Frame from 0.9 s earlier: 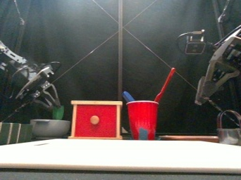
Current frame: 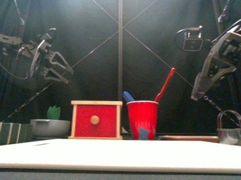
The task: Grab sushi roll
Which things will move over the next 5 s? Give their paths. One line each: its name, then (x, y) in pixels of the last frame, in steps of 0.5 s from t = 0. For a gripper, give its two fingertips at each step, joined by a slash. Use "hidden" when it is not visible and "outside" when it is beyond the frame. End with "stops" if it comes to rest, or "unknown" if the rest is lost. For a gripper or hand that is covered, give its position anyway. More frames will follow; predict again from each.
left gripper: (73, 73)/(68, 82) (81, 48)/(83, 62) (85, 39)/(89, 56) (87, 38)/(91, 56) (88, 51)/(88, 68) (80, 71)/(77, 88) (69, 68)/(60, 88) (79, 57)/(75, 70) (55, 92)/(46, 99) (34, 105)/(21, 109) (31, 121)/(19, 124)
right gripper: (195, 100)/(192, 98) (184, 56)/(179, 63) (180, 38)/(174, 48) (180, 39)/(174, 48) (176, 47)/(173, 51) (175, 53)/(172, 54) (174, 60)/(172, 60) (178, 70)/(175, 69) (180, 73)/(178, 72) (182, 76)/(180, 75) (186, 80)/(183, 78)

